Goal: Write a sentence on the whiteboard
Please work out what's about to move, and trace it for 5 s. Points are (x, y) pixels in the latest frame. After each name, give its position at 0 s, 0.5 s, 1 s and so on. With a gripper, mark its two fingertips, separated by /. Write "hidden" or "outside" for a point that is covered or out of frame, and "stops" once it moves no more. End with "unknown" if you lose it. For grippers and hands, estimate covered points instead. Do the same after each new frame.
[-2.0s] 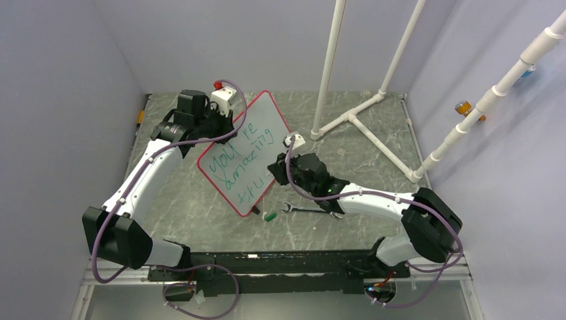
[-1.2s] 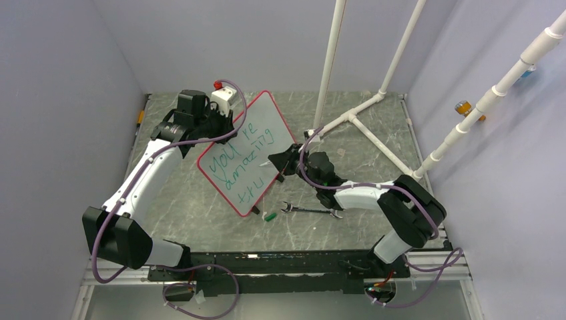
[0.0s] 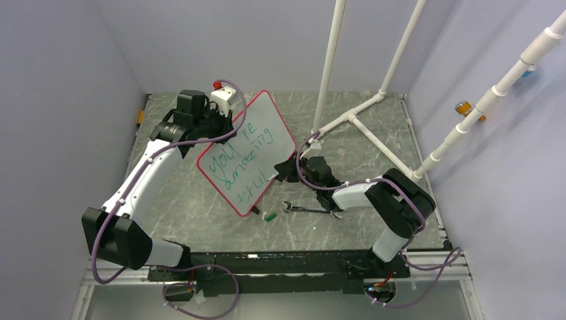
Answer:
white marker pen: (281, 171) (285, 162) (284, 160) (284, 159) (287, 157) (289, 151) (290, 153) (293, 161) (290, 163) (289, 158) (297, 154)
robot's right gripper: (276, 165)/(277, 165) (280, 156)/(282, 156) (278, 152)/(280, 153) (278, 152)/(280, 152) (283, 153)/(284, 154) (284, 142)/(286, 143) (285, 146)/(286, 146) (287, 156)/(289, 156) (283, 159)/(284, 160) (283, 149)/(284, 149) (296, 145)/(298, 145)

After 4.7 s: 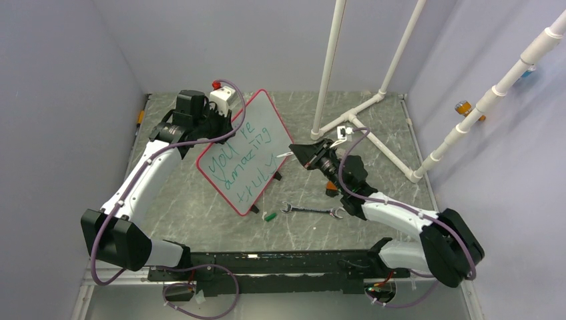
red-framed whiteboard: (247, 152) (246, 154) (241, 159) (239, 161) (235, 163) (232, 166) stops
white marker pen: (294, 152) (300, 156) (300, 157) (302, 159) (302, 160) (302, 160) (302, 163) (302, 163) (314, 157) (332, 156) (344, 155)
robot's left gripper: (231, 131)/(233, 132) (229, 133)/(232, 134) (222, 140)/(224, 141) (218, 141)/(222, 142) (211, 143)/(218, 145) (200, 150)/(211, 153) (198, 149)/(211, 153) (196, 143)/(212, 150) (232, 159)/(243, 171) (264, 200)/(270, 212) (274, 213)/(278, 220)
robot's right gripper: (291, 144)/(292, 145) (297, 148)/(299, 148) (297, 150)/(299, 150) (299, 151)/(300, 152) (299, 152)/(301, 152) (299, 153)/(301, 153) (299, 155)/(301, 155) (299, 155)/(301, 155) (309, 152)/(311, 152) (328, 149)/(331, 149) (342, 144)/(344, 145)

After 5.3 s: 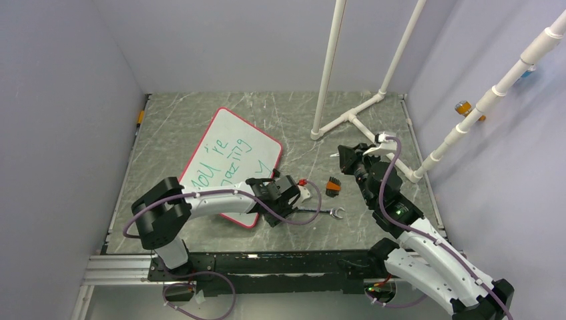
white marker pen: (345, 155) (345, 155) (349, 155) (352, 157) (344, 159) (329, 156) (309, 152) (304, 151) stops
robot's left gripper: (273, 214)/(278, 222) (272, 215)/(275, 221) (272, 220)/(272, 220) (280, 214)/(280, 214) (287, 189)/(287, 189) (282, 164)/(282, 164) stops
robot's right gripper: (341, 145)/(344, 146) (341, 146)/(344, 146) (341, 146)/(344, 146) (348, 147)/(350, 148) (345, 153)/(347, 153) (324, 148)/(327, 148) (304, 143)/(306, 142) (301, 142)/(302, 142) stops

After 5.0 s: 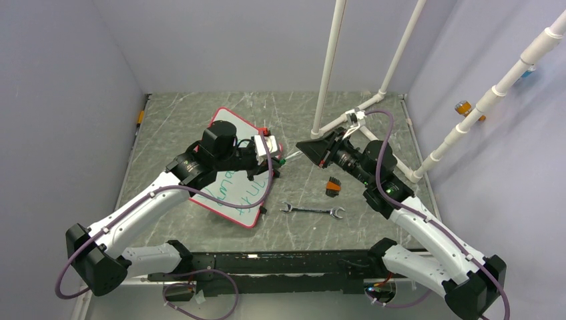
white marker pen: (301, 152) (299, 151) (298, 152) (296, 153) (291, 154) (286, 159) (284, 166) (282, 171) (288, 169) (300, 168) (306, 175)
green marker cap: (281, 162) (280, 162) (279, 162) (279, 163) (278, 165) (277, 170) (275, 176) (275, 182) (283, 179) (296, 177) (304, 185)
robot's left gripper: (280, 164)/(280, 164) (280, 164)/(280, 164) (278, 165)/(278, 165) (277, 164)/(277, 164) (277, 166)/(277, 166) (276, 169)/(276, 169) (275, 177)/(275, 177) (275, 181)/(275, 181) (273, 156)/(278, 173) (252, 133)/(271, 153) (231, 121)/(256, 136)
robot's right gripper: (298, 142)/(300, 142) (296, 143)/(297, 142) (294, 143)/(295, 143) (293, 145)/(294, 145) (284, 149)/(285, 149) (281, 153)/(282, 152) (277, 161)/(278, 159) (274, 165)/(274, 163) (283, 163)/(284, 162) (296, 158)/(299, 158) (303, 168)/(306, 167)

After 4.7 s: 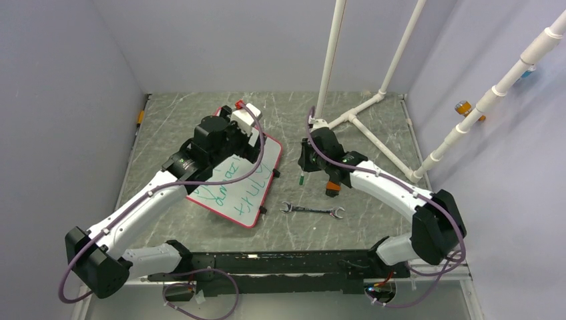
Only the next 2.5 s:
green marker cap: (302, 180) (307, 190) stops
robot's left gripper: (242, 125)/(264, 142) (227, 120)/(253, 134) (225, 120)/(251, 133) (222, 120)/(249, 133) (219, 118)/(246, 131) (217, 118)/(245, 131)
robot's right gripper: (300, 162)/(303, 161) (304, 172)/(307, 172) (304, 171)/(312, 170) (300, 168)/(325, 165) (311, 149)/(337, 147) (314, 149)/(340, 146)

